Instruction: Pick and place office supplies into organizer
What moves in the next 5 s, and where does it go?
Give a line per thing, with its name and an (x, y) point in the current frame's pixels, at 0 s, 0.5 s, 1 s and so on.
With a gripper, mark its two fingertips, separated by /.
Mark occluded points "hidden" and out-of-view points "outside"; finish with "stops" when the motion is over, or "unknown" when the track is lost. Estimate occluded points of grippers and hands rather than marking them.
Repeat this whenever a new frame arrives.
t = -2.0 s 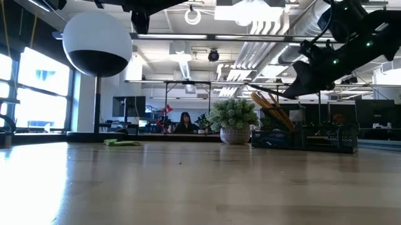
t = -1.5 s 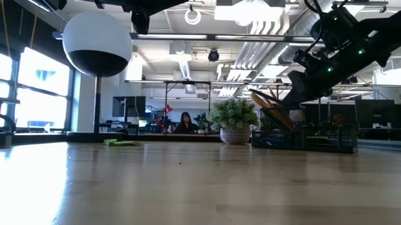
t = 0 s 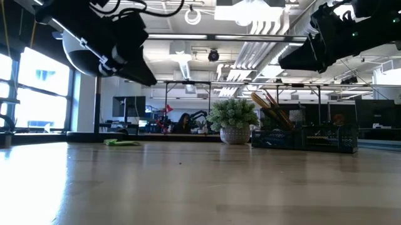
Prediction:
green sticky note pad: (122, 142) (122, 142) (122, 142) (122, 142) (122, 142) (125, 143) (132, 142) (156, 141) (165, 148) stops
robot's left gripper: (152, 81)/(157, 81) (134, 100)/(139, 103) (129, 130)/(134, 135) (129, 136)/(134, 142) (132, 138)/(138, 142) (135, 140)/(139, 143) (137, 141)/(137, 142) (176, 117)/(176, 117) (173, 92)/(173, 92) (145, 123)/(145, 123) (149, 131)/(149, 131)
robot's right gripper: (279, 63)/(280, 66) (280, 51)/(281, 55) (282, 52)/(283, 55) (283, 57)/(284, 61) (285, 56)/(284, 61) (284, 56)/(284, 60) (284, 56)/(284, 60) (285, 55)/(284, 60) (287, 52)/(283, 58) (247, 56)/(244, 59) (190, 125)/(191, 122)

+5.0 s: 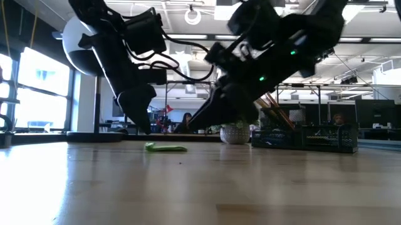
green sticky note pad: (165, 148) (165, 148) (165, 148) (170, 149) (172, 149) (173, 148) (178, 145) (222, 137) (286, 102) (324, 95) (328, 125)
robot's left gripper: (149, 131)/(149, 131) (153, 132)/(153, 132) (155, 142)/(155, 142) (157, 148)/(157, 148) (156, 149)/(156, 149) (160, 148)/(160, 148) (161, 147)/(161, 147) (165, 119)/(165, 119) (175, 67)/(175, 67) (181, 57)/(181, 57) (180, 59)/(180, 59)
robot's right gripper: (190, 125)/(191, 122) (181, 145)/(181, 140) (178, 154)/(178, 147) (188, 161)/(187, 153) (198, 163)/(195, 155) (200, 164)/(196, 155) (199, 155)/(199, 154) (232, 141)/(232, 140) (302, 84)/(302, 84) (334, 80)/(334, 80) (346, 112)/(346, 112)

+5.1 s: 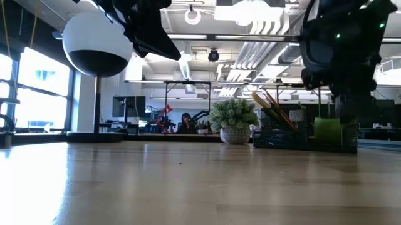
black pen: (278, 114) (283, 114) (284, 114) stops
green sticky note pad: (329, 131) (333, 138) (337, 143) (341, 144) stops
black mesh desk organizer: (305, 133) (311, 133) (313, 133) stops
robot's left gripper: (180, 59)/(180, 59) (180, 59)/(180, 59) (180, 59)/(180, 59) (180, 60)/(180, 60) (176, 64)/(176, 64) outside outside (149, 2)/(149, 2) (114, 8)/(114, 8) (96, 13)/(96, 13) (92, 20)/(92, 20)
robot's right gripper: (345, 120)/(345, 120) (345, 134)/(344, 134) (346, 136)/(345, 132) (323, 104)/(323, 98) (368, 89)/(366, 84) (338, 82)/(337, 81) (315, 43)/(315, 43) (316, 45)/(316, 45) (320, 56)/(320, 56) (321, 45)/(321, 45) (314, 49)/(314, 49)

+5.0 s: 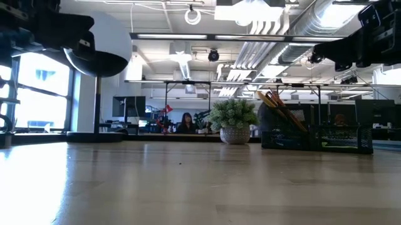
robot's left gripper: (92, 20)/(92, 20) (94, 29)/(94, 29) (90, 37)/(90, 37) (90, 37)/(90, 37) (103, 47)/(103, 47) stops
robot's right gripper: (314, 49)/(314, 49) (311, 57)/(311, 57) stops

